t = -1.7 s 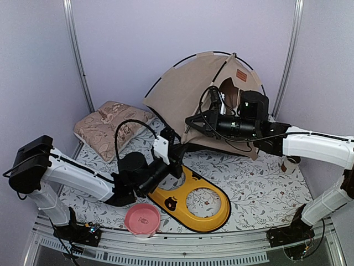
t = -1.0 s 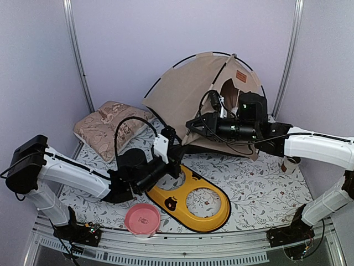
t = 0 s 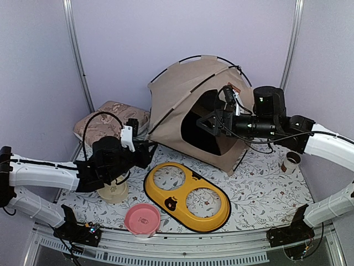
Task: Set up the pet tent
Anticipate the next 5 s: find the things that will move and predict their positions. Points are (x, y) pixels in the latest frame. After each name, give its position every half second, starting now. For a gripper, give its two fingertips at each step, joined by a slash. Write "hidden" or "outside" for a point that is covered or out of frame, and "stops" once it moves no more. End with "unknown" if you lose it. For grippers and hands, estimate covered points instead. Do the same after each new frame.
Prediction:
beige pet tent: (200, 112) (197, 119) (194, 125) (192, 128) (191, 128) (204, 123) (243, 127) (243, 131) stops
pink patterned cushion: (113, 129) (113, 129) (113, 129) (113, 129) (113, 129) (113, 129) (113, 129) (113, 129) (113, 129) (116, 128) (128, 126)
robot's left gripper: (149, 142)/(157, 144) (120, 151)/(136, 151) (126, 134)/(143, 134) (127, 134)/(143, 135) (127, 133)/(142, 135) (127, 133)/(143, 134) (131, 135)/(146, 137) (131, 135)/(147, 136) (110, 127)/(127, 123) (108, 126)/(125, 122) (123, 131)/(123, 131)
robot's right gripper: (198, 123)/(213, 126) (210, 114)/(226, 115) (227, 110)/(244, 110) (215, 96)/(225, 94) (218, 96)/(218, 96) (234, 88)/(235, 87) (254, 95)/(256, 95) (244, 96)/(263, 97) (246, 95)/(267, 99) (236, 100)/(256, 103) (227, 103)/(246, 106)

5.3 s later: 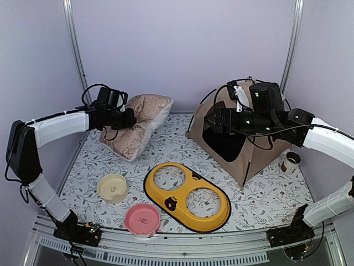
pink patterned cushion: (136, 125) (170, 147) (173, 169) (173, 171) (173, 170) (166, 169) (158, 172) (159, 171) (159, 166) (156, 152) (153, 147)
robot's left gripper: (135, 121)/(135, 121) (165, 141)/(165, 141) (160, 157)/(173, 163) (127, 143)/(144, 140) (143, 157)/(154, 153) (159, 148)/(165, 146) (163, 151)/(174, 146) (170, 151)/(176, 150) (171, 145)/(171, 145) (162, 133)/(162, 133) (157, 128)/(158, 128)
robot's right gripper: (206, 118)/(226, 118) (203, 114)/(224, 114) (204, 124)/(224, 124) (204, 155)/(224, 156) (199, 160)/(213, 162) (182, 153)/(182, 153) (166, 162)/(167, 162) (165, 164)/(166, 164) (160, 154)/(177, 148) (229, 94)/(250, 100) (255, 100)/(273, 108)

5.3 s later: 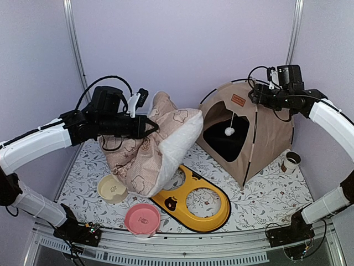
beige pet tent: (243, 131) (231, 132) (224, 133) (222, 134) (220, 134) stops
pink patterned cushion: (152, 145) (165, 155) (174, 158) (179, 155) (185, 153) (192, 152) (192, 161) (193, 158) (195, 156) (199, 153) (203, 150)
robot's left gripper: (157, 127)/(157, 127) (166, 140)/(166, 140) (190, 143)/(190, 143) (189, 140)/(189, 141) (196, 135)/(196, 135) (202, 128)/(209, 129) (186, 113)/(206, 117) (164, 136)/(183, 144) (152, 171)/(173, 178) (171, 159)/(185, 162) (198, 136)/(203, 138)
robot's right gripper: (249, 95)/(263, 100) (243, 95)/(245, 96) (234, 98)/(235, 98) (233, 100)/(234, 100) (231, 100)/(232, 101) stops

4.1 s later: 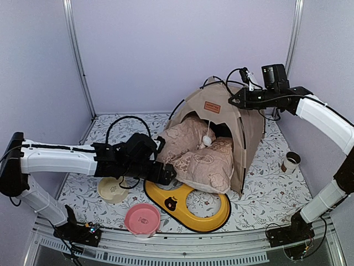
pink patterned cushion: (196, 155) (200, 152) (204, 149) (208, 146) (206, 145) (206, 143) (211, 140) (211, 142) (211, 144) stops
robot's left gripper: (154, 169)/(175, 174) (184, 146)/(193, 148) (196, 139)/(201, 140) (188, 145)/(201, 150) (182, 159)/(196, 168) (211, 161)/(222, 168) (223, 148)/(233, 153) (205, 151)/(219, 158) (218, 150)/(228, 154) (224, 155)/(235, 160) (227, 162)/(237, 168)

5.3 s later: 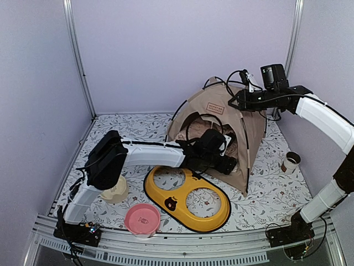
beige pet tent: (220, 135) (220, 135) (220, 135) (220, 135) (218, 127) (217, 123) (215, 122) (215, 120) (212, 119) (211, 119) (218, 119)
pink patterned cushion: (209, 145) (209, 145) (209, 145) (209, 144) (216, 138) (217, 134) (215, 133) (214, 131) (212, 130) (212, 129) (223, 130)
yellow double bowl holder: (188, 197) (188, 197) (188, 197) (188, 197) (190, 201) (192, 206) stops
robot's left gripper: (223, 158)/(236, 166) (202, 132)/(220, 140) (150, 121)/(164, 122) (165, 128)/(175, 131) (175, 134)/(176, 134) (180, 136)/(180, 136) (177, 133)/(178, 133) (177, 132)/(178, 132) (177, 132)/(177, 132) (177, 130)/(177, 130) (195, 132)/(196, 132)
robot's right gripper: (228, 104)/(233, 104) (235, 95)/(251, 98) (223, 101)/(238, 103) (187, 140)/(195, 140) (191, 144)/(193, 144) (187, 140)/(193, 141) (188, 138)/(200, 139) (224, 144)/(229, 145) (231, 146)/(241, 145) (212, 142)/(230, 139) (218, 112)/(239, 113)

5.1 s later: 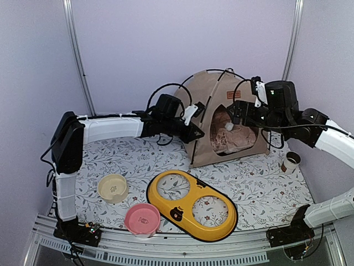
beige pet tent: (221, 119) (227, 125) (229, 127) (228, 127) (231, 126) (235, 125) (240, 124) stops
pink patterned cushion: (227, 131) (234, 137) (236, 139) (236, 138) (238, 137) (242, 136) (246, 135) stops
robot's left gripper: (203, 134)/(203, 135) (216, 148)/(216, 149) (214, 151)/(214, 152) (213, 150)/(213, 151) (212, 146)/(213, 146) (219, 139)/(220, 139) (219, 135)/(225, 139) (200, 126)/(217, 135) (174, 140)/(190, 149) (159, 153)/(175, 163) (170, 172)/(182, 180)
robot's right gripper: (227, 110)/(248, 113) (242, 112)/(262, 117) (266, 84)/(284, 91) (252, 93)/(264, 93) (260, 96)/(264, 96) (272, 97)/(279, 97) (270, 88)/(287, 92) (264, 94)/(282, 100) (242, 134)/(260, 137) (229, 160)/(248, 160) (223, 185)/(242, 184)

